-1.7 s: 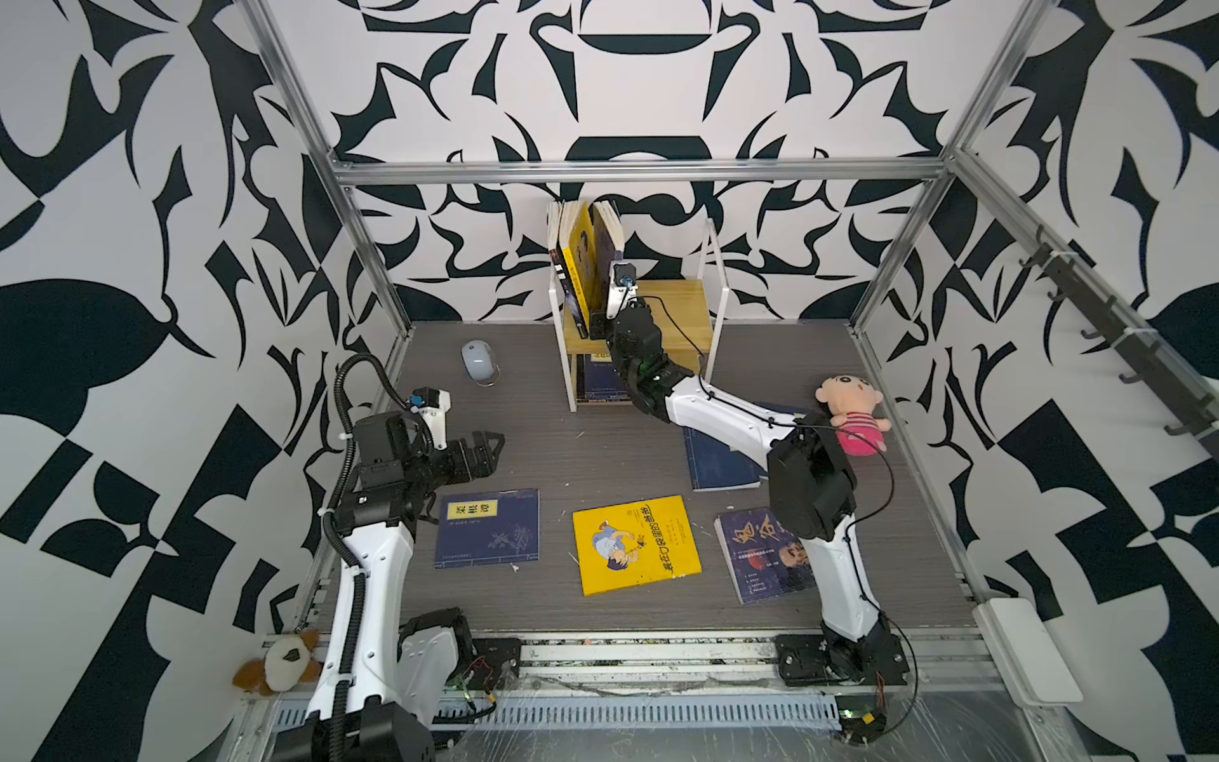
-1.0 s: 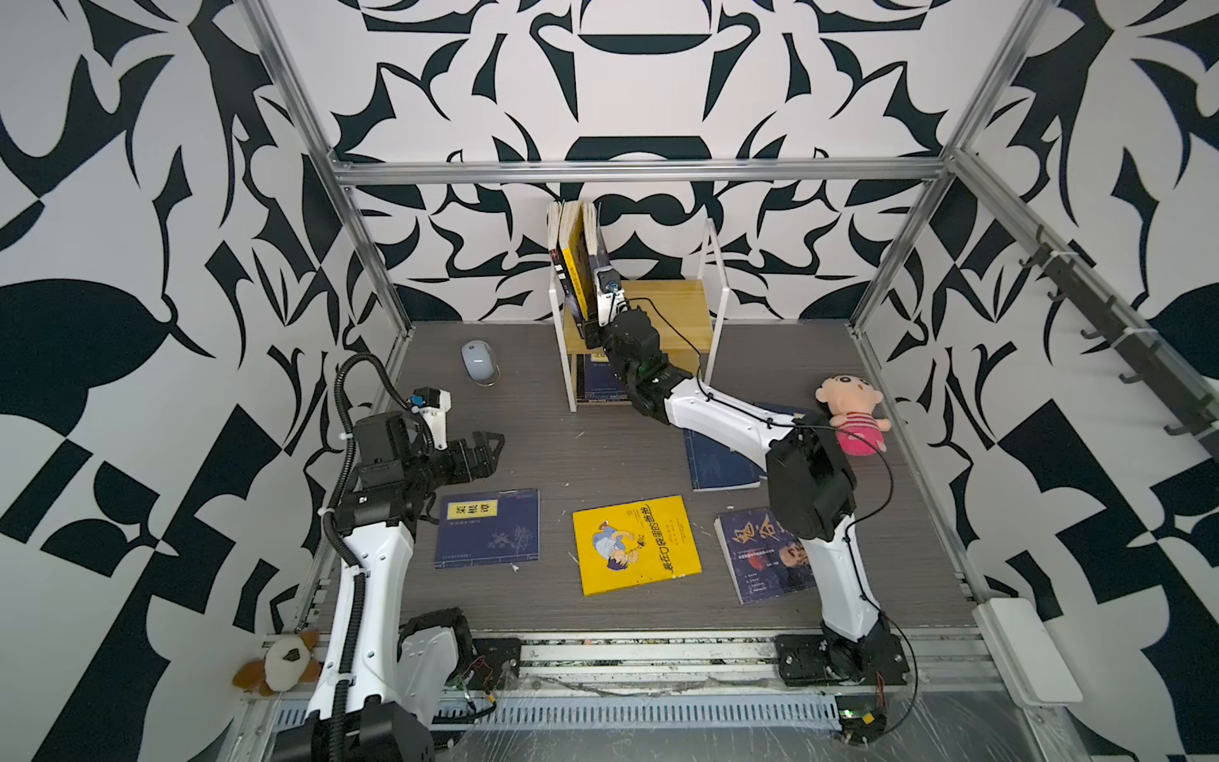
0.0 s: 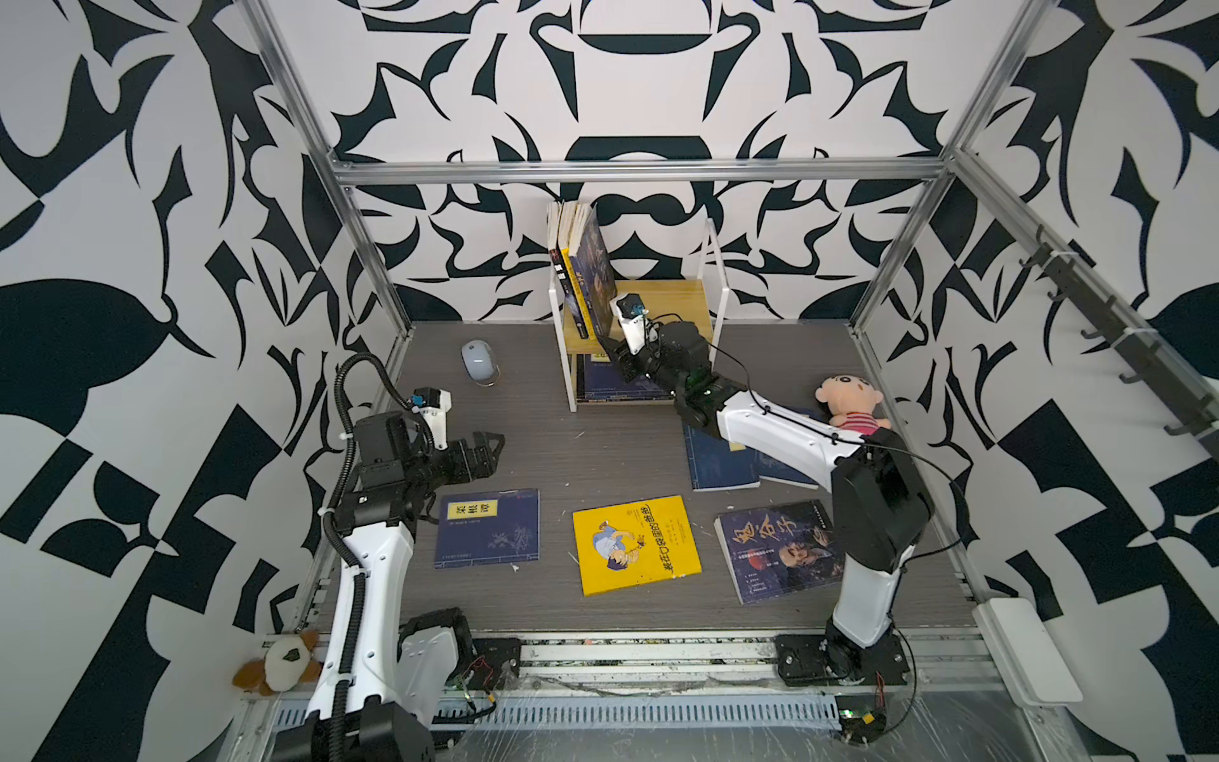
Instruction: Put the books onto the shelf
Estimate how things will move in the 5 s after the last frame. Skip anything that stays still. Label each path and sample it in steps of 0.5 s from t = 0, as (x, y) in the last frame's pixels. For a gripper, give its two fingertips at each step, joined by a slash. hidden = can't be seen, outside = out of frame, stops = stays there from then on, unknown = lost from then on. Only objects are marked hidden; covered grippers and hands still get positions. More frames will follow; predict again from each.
blue book with yellow label: (488, 528) (488, 528) (488, 528) (488, 528) (488, 528) (488, 528) (488, 528) (488, 528) (495, 528) (514, 511) (531, 494)
robot's left gripper: (457, 445)/(503, 439) (457, 445)/(503, 439) (457, 445)/(503, 439) (457, 445)/(502, 439) (474, 446)/(517, 443) (450, 452)/(500, 463) (441, 483)/(478, 501) (433, 493)/(454, 505) (451, 504)/(459, 508) (459, 508)/(460, 509) (474, 509)/(476, 510)
robot's right gripper: (600, 335)/(619, 322) (599, 335)/(621, 318) (595, 331)/(612, 315) (597, 328)/(609, 315) (617, 358)/(633, 339) (595, 496)/(605, 459) (538, 572)/(540, 533) (500, 576)/(502, 540) (507, 561)/(508, 529) (507, 546)/(501, 521) (510, 508)/(509, 506)

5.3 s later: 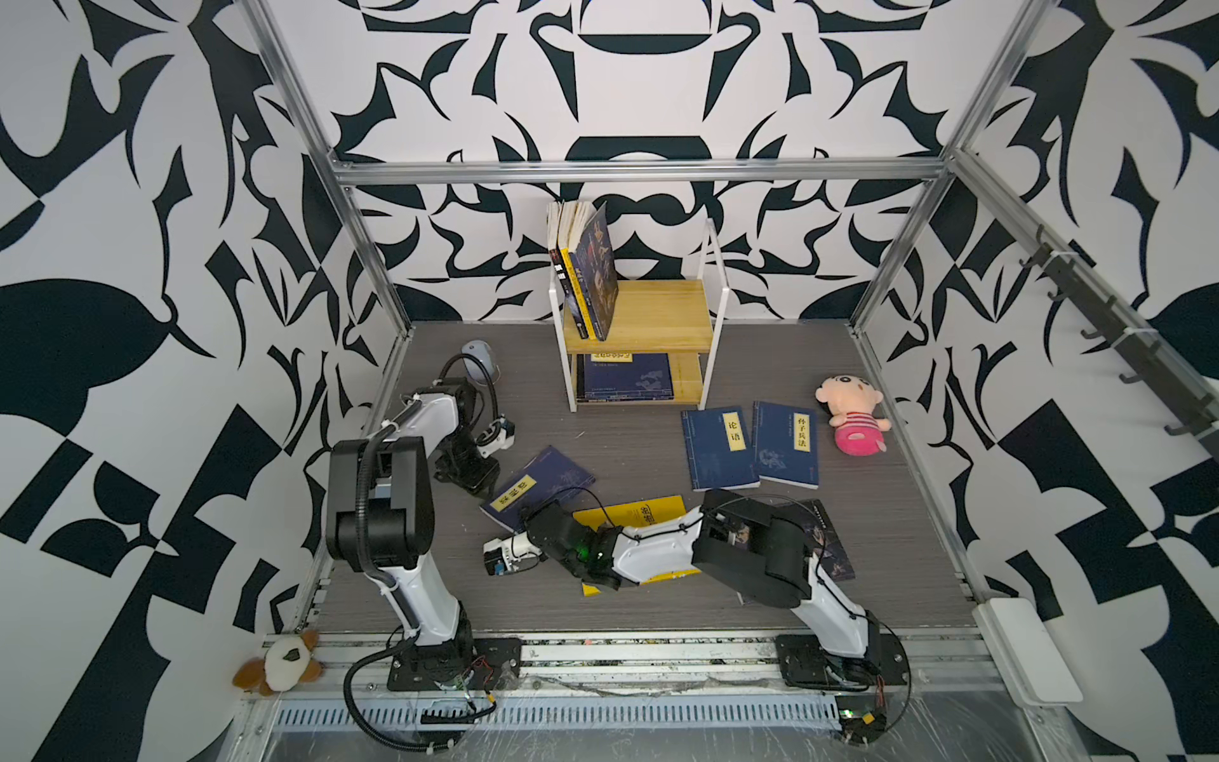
blue book with yellow label: (537, 490) (566, 438) (574, 428) (575, 421) (574, 421) (581, 425) (616, 419) (644, 393) (633, 379) stops
robot's left gripper: (473, 487)/(490, 497) (474, 383)/(522, 388) (521, 421)/(546, 397) (539, 414)/(544, 403) (541, 411)/(543, 407) (544, 412)/(546, 409) (503, 420)/(528, 394) (442, 420)/(483, 401) stops
robot's right gripper: (521, 506)/(521, 504) (551, 438)/(552, 435) (568, 418)/(569, 416) (547, 428)/(548, 425) (549, 437)/(555, 423) (573, 424)/(574, 419) (604, 432)/(605, 430) (643, 392)/(643, 390) (625, 378)/(625, 376) (627, 389)/(627, 387) (623, 403)/(621, 386)

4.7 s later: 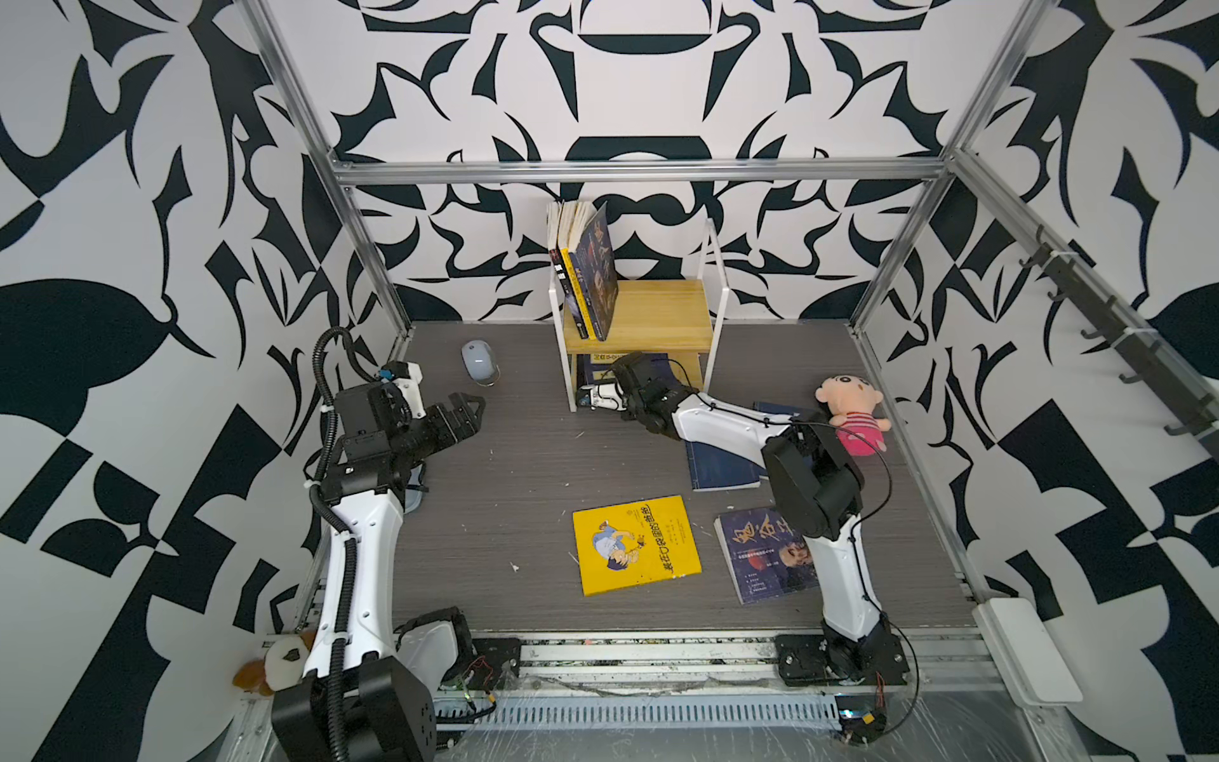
robot's left gripper: (441, 421)/(482, 401) (440, 421)/(481, 401) (438, 422)/(479, 402) (438, 422)/(479, 402) (438, 422)/(479, 402) (438, 422)/(479, 402) (437, 422)/(478, 402) (436, 422)/(478, 402) (439, 424)/(479, 404) (503, 449)/(540, 433) (537, 524)/(566, 499)
robot's right gripper: (625, 385)/(625, 382) (624, 409)/(621, 385) (626, 415)/(621, 378) (631, 426)/(625, 390) (630, 412)/(627, 391) (627, 404)/(625, 388) (625, 396)/(624, 381) (622, 393)/(622, 377) (620, 392)/(621, 375) (634, 446)/(649, 415) (674, 515)/(703, 504)

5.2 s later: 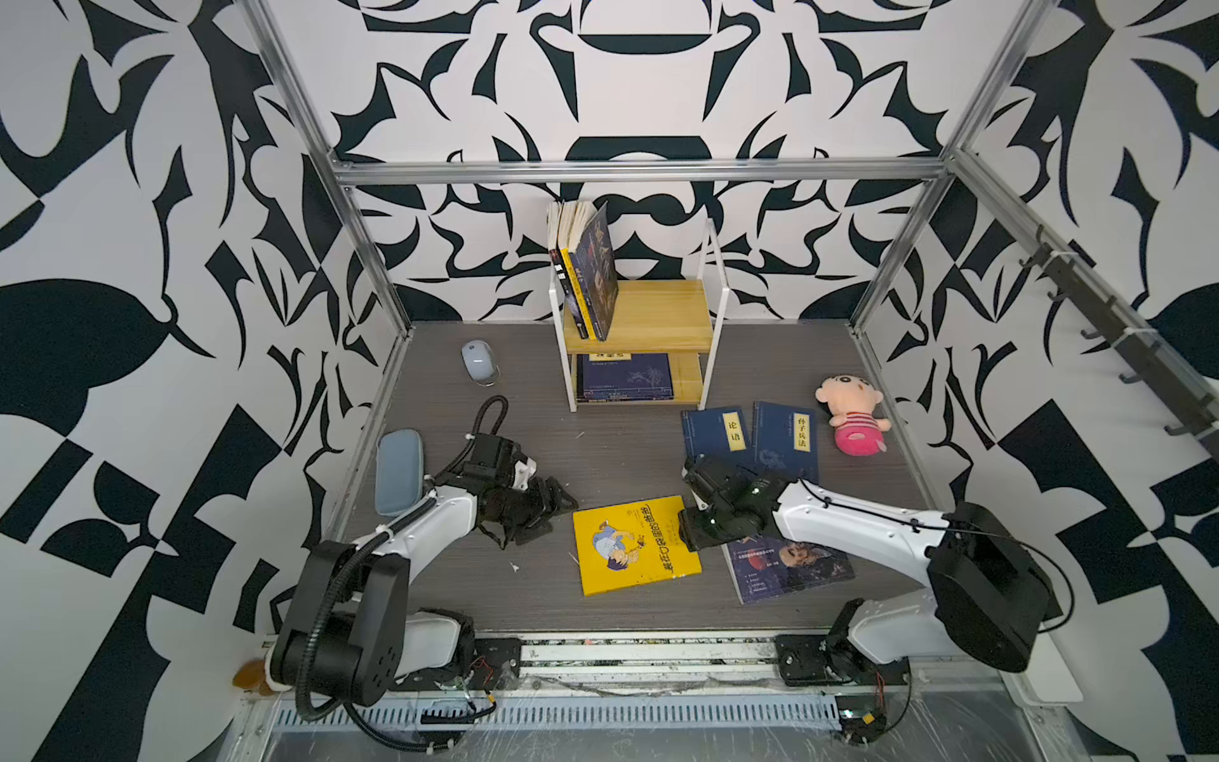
yellow cartoon book: (636, 545) (634, 543) (603, 518) (594, 493) (597, 493) (593, 490) (598, 442) (613, 360) (630, 271) stops
robot's left gripper: (551, 527)/(577, 506) (566, 529)/(591, 509) (571, 503)/(584, 493) (565, 474)/(569, 470) (566, 474)/(570, 470) (552, 474)/(567, 461) (473, 429)/(510, 409) (447, 445)/(491, 429) stops
robot's right gripper: (682, 536)/(710, 529) (667, 544)/(692, 543) (635, 525)/(657, 525) (631, 531)/(659, 507) (607, 535)/(620, 505) (599, 510)/(600, 508) (626, 476)/(628, 474) (654, 362)/(657, 361) (650, 286)/(653, 286) (635, 286)/(637, 286) (623, 283)/(625, 283)

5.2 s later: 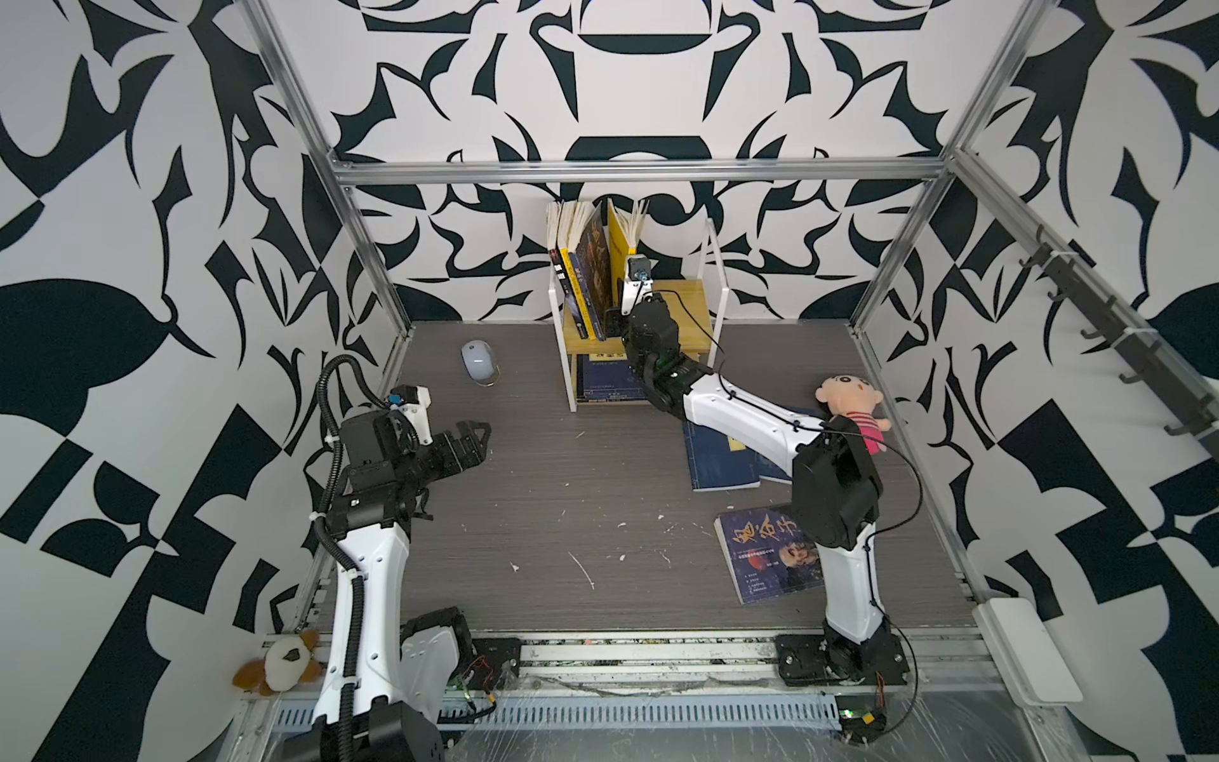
yellow cartoon book: (625, 265) (617, 267) (623, 271) (623, 271) (623, 271) (608, 271) stops
robot's right gripper: (620, 284)/(623, 284) (608, 288)/(617, 287) (596, 310)/(619, 301) (605, 338)/(624, 318) (648, 269)/(649, 269) (614, 268)/(615, 268) (607, 271)/(608, 270) (617, 238)/(618, 237) (604, 247)/(605, 247) (598, 233)/(599, 233) (587, 217)/(588, 217)

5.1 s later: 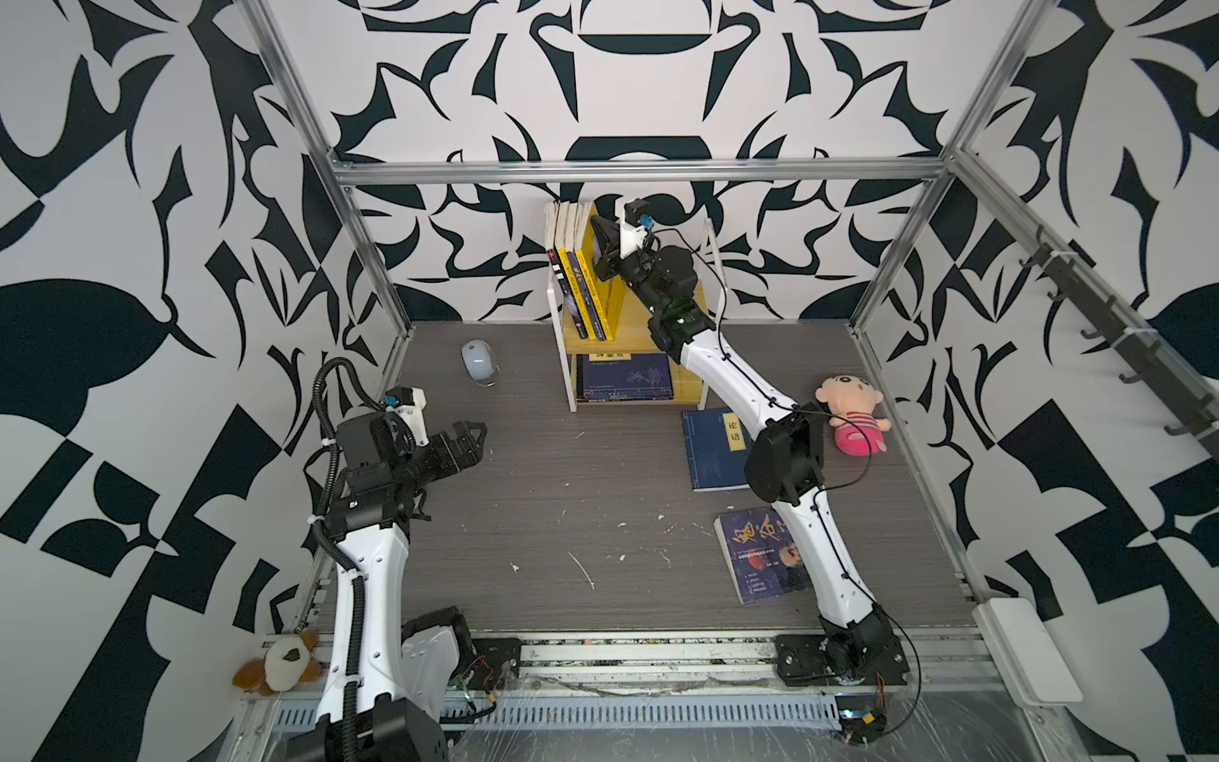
blue book with yellow label: (720, 448) (720, 448) (720, 448) (720, 448) (720, 448) (720, 448) (715, 448) (694, 450) (667, 450) stops
robot's left gripper: (440, 443)/(484, 427) (440, 443)/(484, 427) (440, 443)/(484, 427) (449, 441)/(489, 424) (454, 445)/(492, 427) (455, 446)/(492, 427) (455, 446)/(492, 427) (456, 445)/(493, 427) (458, 436)/(497, 421) (544, 438)/(583, 438) (605, 445)/(643, 456)
robot's right gripper: (587, 219)/(588, 219) (597, 252)/(598, 252) (629, 245)/(635, 242) (675, 327)/(706, 315) (739, 410)/(769, 411) (743, 440)/(766, 446) (730, 447)/(745, 453) (725, 452)/(725, 452) (695, 465)/(695, 465) (706, 445)/(724, 454) (696, 456)/(713, 471)

